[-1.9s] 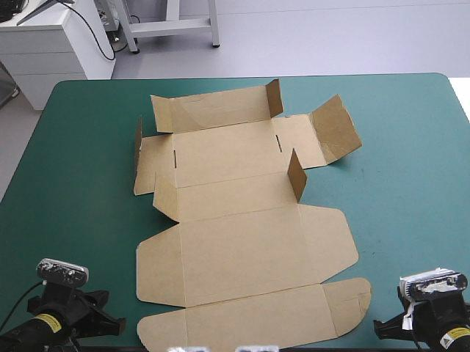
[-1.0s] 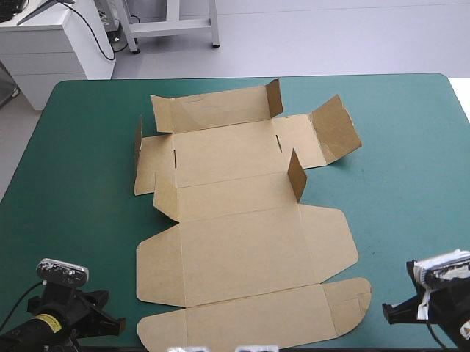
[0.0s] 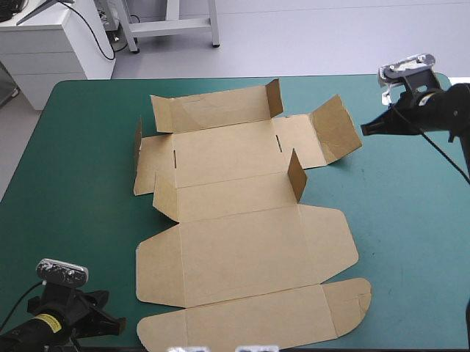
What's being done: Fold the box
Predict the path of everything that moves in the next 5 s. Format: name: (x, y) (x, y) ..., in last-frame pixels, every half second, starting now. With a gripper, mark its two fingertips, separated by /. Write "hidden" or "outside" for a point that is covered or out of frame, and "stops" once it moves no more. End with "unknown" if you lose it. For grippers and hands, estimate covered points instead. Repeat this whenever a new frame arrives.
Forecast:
brown cardboard box: (245, 220) (245, 220) (245, 220) (245, 220) (245, 220) (248, 219) (251, 217) (265, 207) (260, 205) (249, 215) (241, 222)
right gripper: (391, 105)/(397, 103) (366, 111)/(378, 113) (341, 118)/(358, 122) (342, 132)/(359, 134) (331, 136)/(348, 139) (331, 132)/(342, 135) (331, 128)/(335, 129) (323, 94)/(326, 94) (292, 87)/(295, 86) (244, 111)/(246, 109) (220, 126)/(220, 123)

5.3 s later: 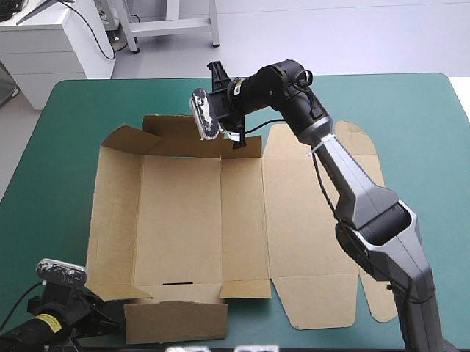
brown cardboard box: (236, 225) (242, 222) (245, 220) stops
left gripper: (102, 294)/(107, 295) (102, 294)/(107, 295) (102, 294)/(107, 295) (102, 294)/(107, 295) (102, 294)/(107, 295) (102, 294)/(107, 295) (102, 294)/(107, 295) (99, 292)/(104, 293) (100, 263)/(104, 264) (104, 216)/(108, 217) (84, 192)/(88, 194)
right gripper: (209, 132)/(209, 129) (207, 127)/(207, 123) (206, 131)/(203, 103) (215, 122)/(215, 93) (256, 103)/(266, 81) (305, 81)/(326, 68) (346, 86)/(366, 78) (365, 140)/(376, 136) (376, 189)/(382, 187) (387, 219)/(392, 217) (394, 237)/(398, 235)

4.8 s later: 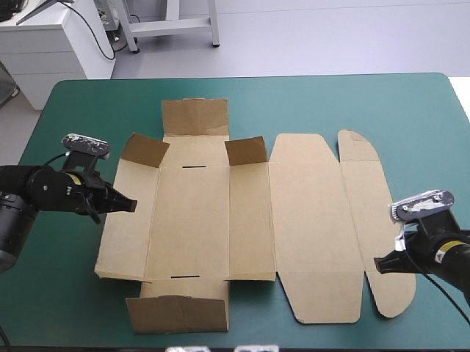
brown cardboard box: (245, 219) (245, 219) (245, 219) (245, 219) (245, 219) (245, 219) (245, 219) (247, 219) (255, 222) (274, 222) (281, 217)
left gripper: (107, 186)/(111, 188) (44, 201)/(48, 203) (69, 226)/(81, 236) (86, 232)/(98, 228) (101, 237)/(113, 232) (118, 244)/(130, 236) (141, 244)/(145, 242) (133, 237)/(136, 235) (140, 226)/(142, 225) (161, 179)/(163, 181) (185, 141)/(187, 144)
right gripper: (394, 238)/(399, 236) (393, 235)/(397, 233) (393, 234)/(397, 232) (393, 232)/(397, 231) (393, 232)/(397, 231) (393, 232)/(397, 230) (393, 232)/(397, 230) (393, 232)/(397, 230) (393, 232)/(397, 230) (393, 229)/(398, 227) (395, 217)/(400, 215)

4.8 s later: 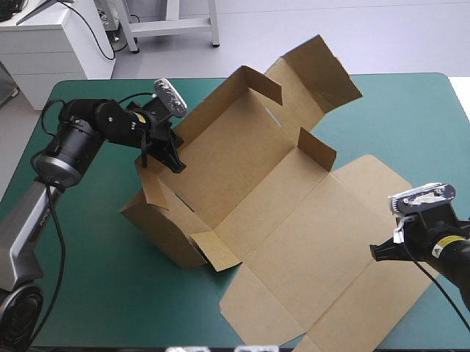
brown cardboard box: (284, 213) (276, 223) (269, 233) (261, 243) (261, 243) (255, 240) (253, 240) (253, 241) (247, 243) (244, 244) (243, 244)
left gripper: (180, 139)/(182, 142) (195, 144)/(196, 147) (210, 150)/(211, 152) (224, 155)/(225, 158) (224, 155)/(225, 158) (212, 149)/(212, 151) stops
right gripper: (394, 224)/(399, 223) (397, 203)/(401, 202) (399, 183)/(403, 181) (401, 162)/(405, 160) (375, 113)/(379, 112) (344, 91)/(348, 89) (329, 100)/(334, 98) (328, 125)/(333, 124) (333, 150)/(337, 149) (326, 160)/(331, 159) (316, 180)/(323, 176)

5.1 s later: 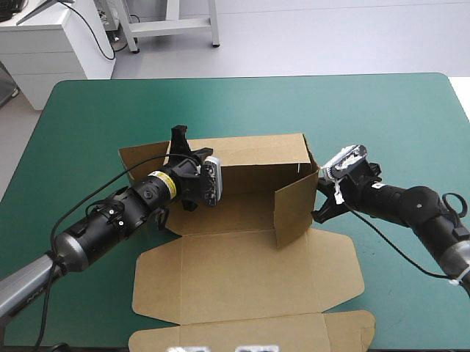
brown cardboard box: (243, 244) (243, 244) (243, 244) (243, 244) (243, 246) (243, 246) (245, 249) (247, 254) (248, 257) stops
left gripper: (211, 150)/(212, 153) (211, 150)/(212, 153) (212, 150)/(213, 153) (212, 151)/(213, 154) (213, 152)/(214, 155) (212, 154)/(213, 157) (226, 167)/(226, 173) (242, 183)/(242, 192) (252, 186)/(252, 195) (206, 135)/(208, 139) (114, 110)/(118, 112)
right gripper: (315, 183)/(322, 179) (309, 198)/(326, 179) (298, 202)/(319, 179) (288, 204)/(311, 180) (294, 200)/(309, 185) (299, 194)/(305, 190) stops

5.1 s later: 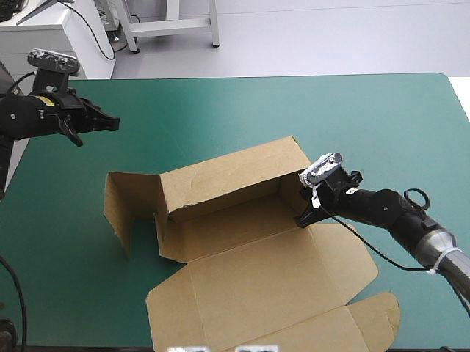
brown cardboard box: (250, 257) (270, 240) (284, 237) (284, 231) (282, 231) (281, 231) (281, 231) (286, 236) (289, 210) (292, 193) (296, 184)
left gripper: (92, 106)/(96, 108) (84, 115)/(88, 116) (88, 112)/(93, 114) (90, 114)/(94, 115) (90, 120)/(95, 121) (88, 130)/(93, 132) (93, 147)/(98, 148) (93, 147)/(98, 149) (93, 148)/(98, 149) (112, 149)/(116, 151) (145, 150)/(149, 152)
right gripper: (300, 193)/(304, 189) (323, 179)/(328, 177) (326, 169)/(331, 168) (318, 162)/(323, 161) (320, 145)/(339, 141) (311, 151)/(337, 145) (313, 166)/(329, 159) (316, 162)/(323, 159) (333, 132)/(339, 130) (348, 115)/(353, 113) (360, 110)/(365, 107)

